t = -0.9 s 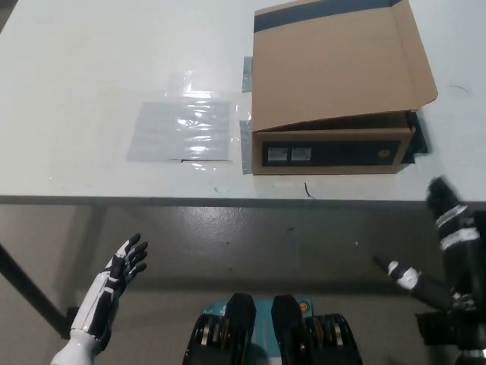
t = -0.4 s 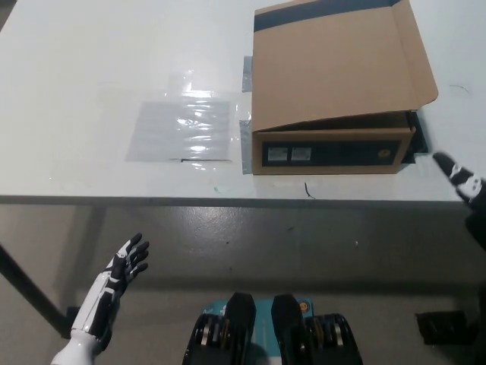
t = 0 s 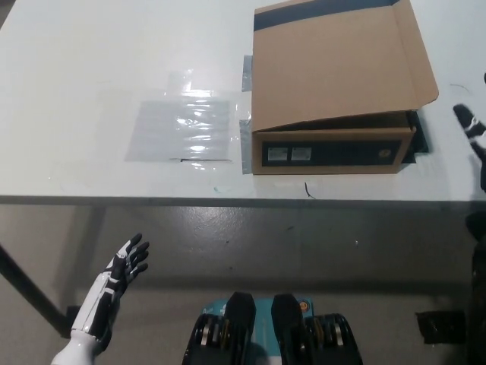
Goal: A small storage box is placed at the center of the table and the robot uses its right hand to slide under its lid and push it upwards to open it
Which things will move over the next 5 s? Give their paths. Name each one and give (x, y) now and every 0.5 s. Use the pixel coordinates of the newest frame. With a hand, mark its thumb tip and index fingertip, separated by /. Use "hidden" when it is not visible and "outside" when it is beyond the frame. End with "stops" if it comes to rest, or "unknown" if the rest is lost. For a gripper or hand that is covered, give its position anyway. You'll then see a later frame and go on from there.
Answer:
brown cardboard box lid: (339, 62) (339, 62) (339, 62) (339, 57) (337, 50) (327, 36) (255, 42) (174, 47) (172, 49) stops
left robot hand: (121, 255)/(141, 235) (121, 255)/(141, 236) (121, 256)/(141, 236) (122, 256)/(141, 236) (124, 256)/(143, 236) (125, 256)/(144, 236) (125, 253)/(145, 232) (124, 246)/(147, 224) (125, 246)/(148, 224) (126, 247)/(149, 226) (126, 249)/(149, 229)
right robot hand: (457, 107)/(484, 75) (452, 76)/(484, 47) (450, 75)/(475, 55) (436, 74)/(464, 52) (422, 69)/(447, 46) (405, 30)/(425, 4) (276, 10)/(296, 1) (163, 24)/(197, 0) (149, 38)/(182, 0) outside outside

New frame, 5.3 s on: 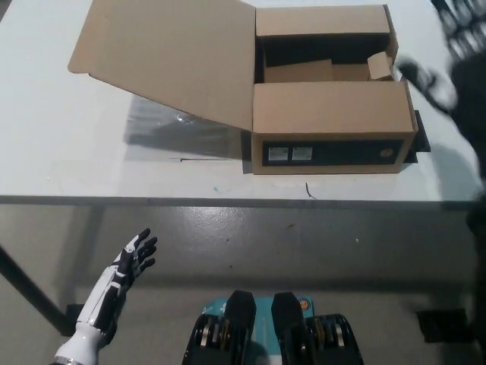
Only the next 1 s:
right robot hand: (400, 66)/(431, 0) (427, 223)/(477, 145) (393, 277)/(443, 200)

